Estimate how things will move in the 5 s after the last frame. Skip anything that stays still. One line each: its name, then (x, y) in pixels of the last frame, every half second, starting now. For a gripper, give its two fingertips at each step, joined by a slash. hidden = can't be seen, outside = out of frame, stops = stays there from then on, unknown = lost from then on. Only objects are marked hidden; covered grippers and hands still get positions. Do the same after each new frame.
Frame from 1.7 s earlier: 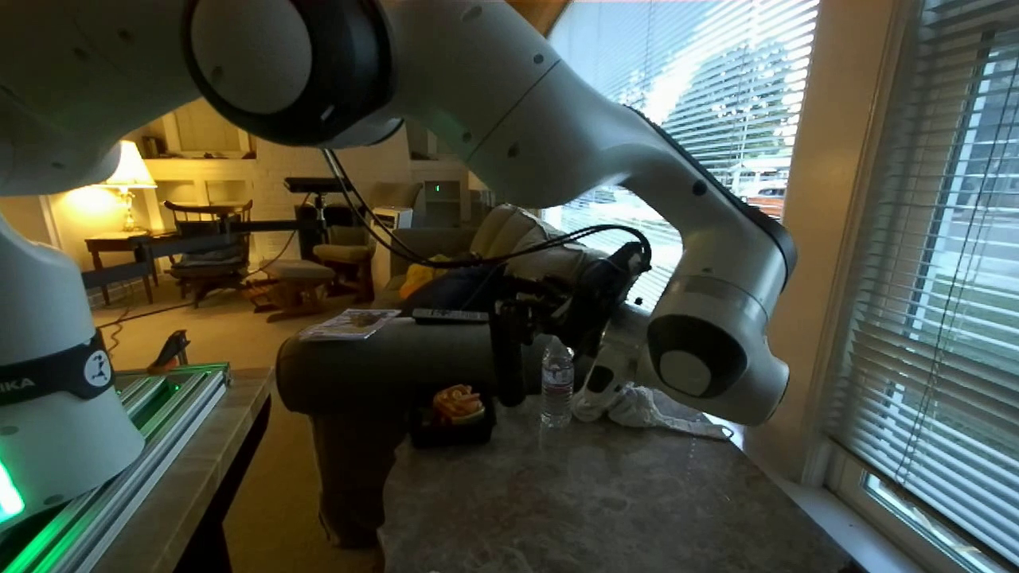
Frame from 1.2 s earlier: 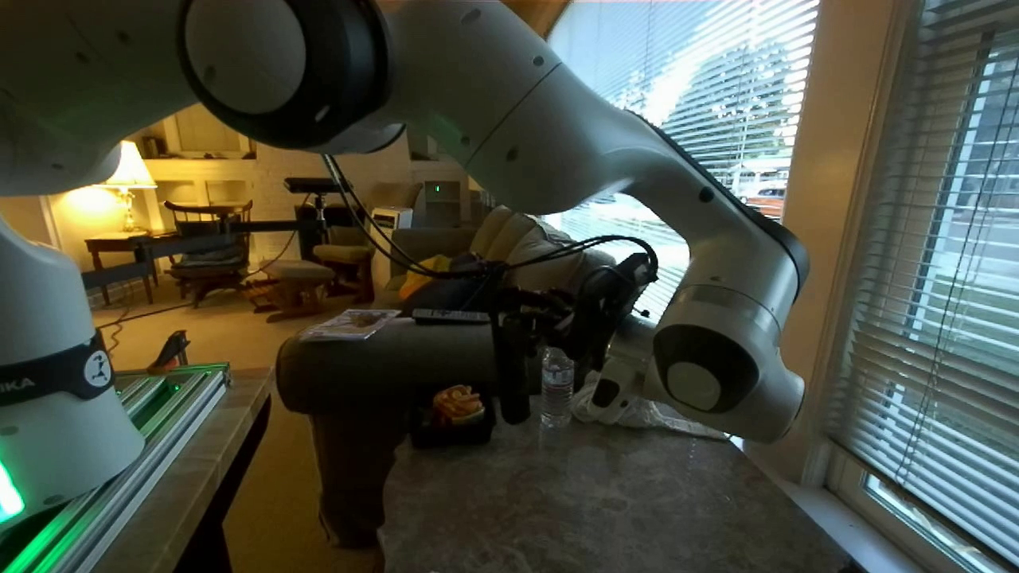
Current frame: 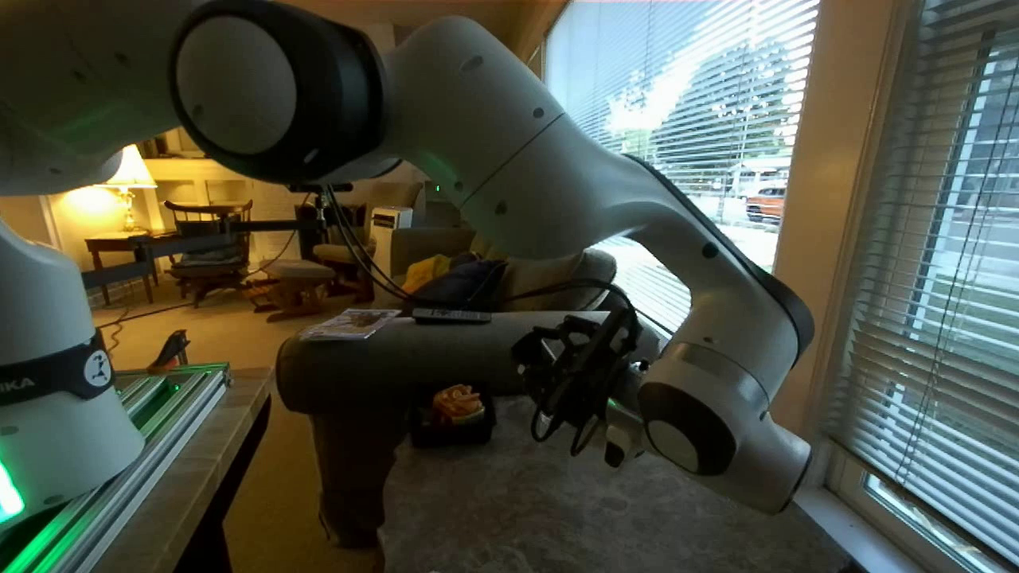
black remote control: (551, 387) (552, 388) (549, 387) (544, 384) (540, 382) (530, 389) (522, 396) (519, 407) (517, 415) (514, 427) (512, 436)
gripper: (510, 361)/(530, 336) (527, 357)/(549, 333) (537, 351)/(561, 328) (532, 357)/(557, 336) (525, 361)/(552, 340) (519, 368)/(547, 351) (516, 378)/(546, 363) (515, 387)/(546, 374) (514, 394)/(545, 382) (511, 405)/(543, 394) (509, 412)/(542, 402)

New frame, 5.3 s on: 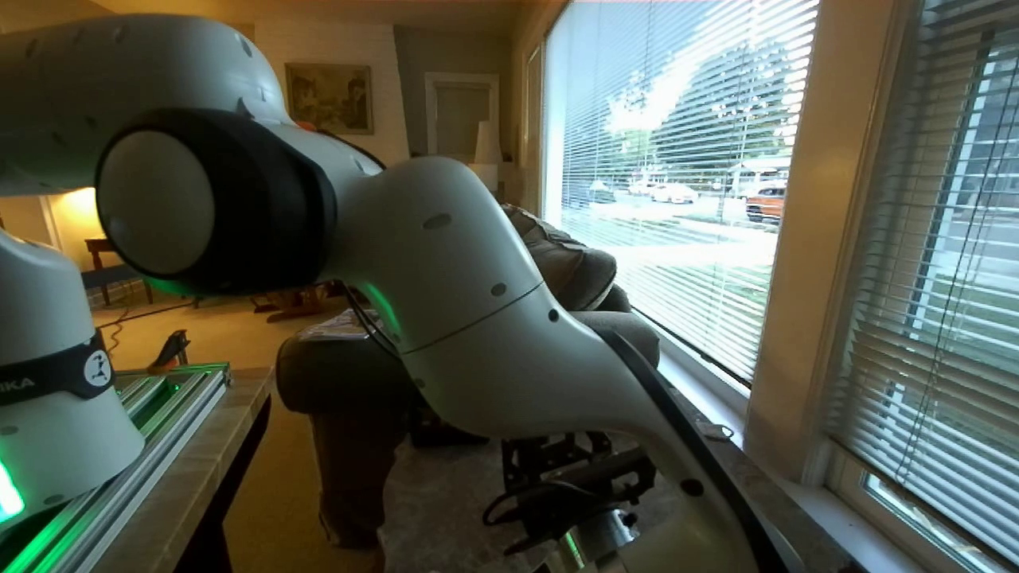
black remote control: (511, 439) (511, 439) (509, 441) (502, 448) (493, 466) (500, 473) (506, 477) stops
gripper: (508, 414)/(541, 404) (508, 415)/(541, 405) (508, 415)/(541, 406) (499, 424)/(553, 410) (498, 426)/(556, 410) (502, 422)/(559, 405) (502, 420)/(559, 402) (498, 374)/(542, 350) (484, 345)/(513, 320) (485, 361)/(498, 335) (504, 383)/(499, 358)

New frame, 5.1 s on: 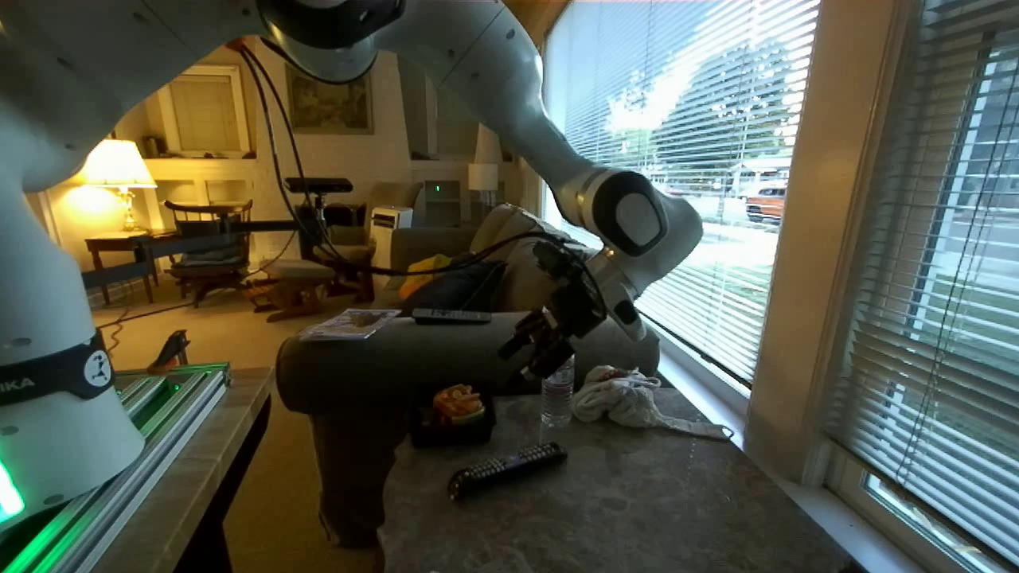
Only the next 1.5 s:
gripper: (509, 385)/(501, 360) (522, 387)/(510, 361) (559, 404)/(534, 391) (604, 402)/(577, 390)

